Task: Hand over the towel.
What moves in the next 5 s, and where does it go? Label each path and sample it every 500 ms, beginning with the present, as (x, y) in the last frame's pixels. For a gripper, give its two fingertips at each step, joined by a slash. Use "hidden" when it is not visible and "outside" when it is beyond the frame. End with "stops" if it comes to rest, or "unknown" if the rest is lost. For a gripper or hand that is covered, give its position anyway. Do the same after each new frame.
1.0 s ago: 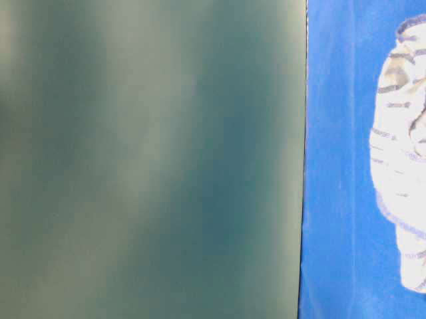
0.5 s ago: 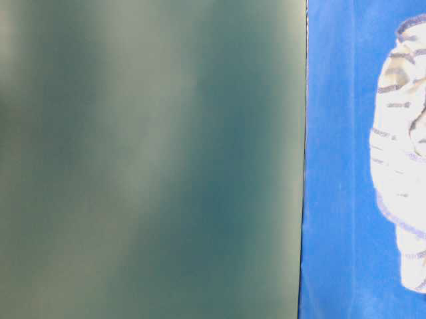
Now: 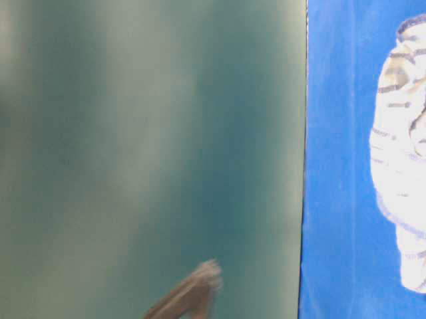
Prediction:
white towel with blue stripes: (406, 153) (406, 153) (406, 136) (385, 149) (199, 159) (189, 169) (188, 182) (192, 234) (187, 234) (183, 234) (177, 215)
left gripper: (214, 264)/(218, 279) (364, 213)/(395, 213) (418, 198)/(425, 201) (360, 184)/(368, 187) (115, 189)/(122, 193) (80, 197)/(88, 204) (73, 197)/(82, 202) (58, 206)/(69, 203) (58, 207)/(70, 207) (58, 208)/(71, 212) (46, 228)/(66, 233)
right gripper: outside outside outside outside outside outside (148, 115)/(158, 109) (162, 226)/(171, 209) (160, 228)/(168, 210) (159, 230)/(166, 211) (155, 212)/(161, 193)

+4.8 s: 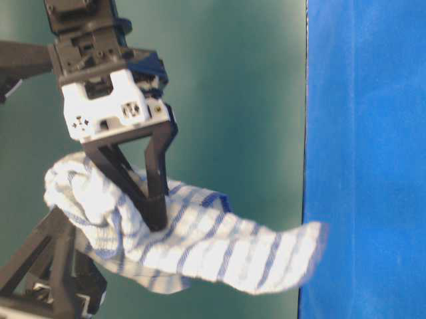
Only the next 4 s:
white towel with blue stripes: (180, 231) (169, 177) (255, 166) (366, 179) (382, 195) (389, 211) (391, 216) stops
left gripper: (57, 207)/(73, 218) (20, 278)/(50, 267) (16, 297)/(49, 280) (21, 297)/(53, 280) (25, 298)/(57, 281) (29, 299)/(60, 281) (33, 298)/(63, 281) (35, 297)/(65, 280) outside
right gripper: (158, 229)/(164, 209) (149, 173)/(155, 156) (244, 164)/(244, 153) (402, 149)/(390, 147) (372, 144)/(364, 141) (323, 140)/(320, 135) (184, 106)/(193, 106) (83, 48)/(100, 57) (73, 12)/(92, 24)

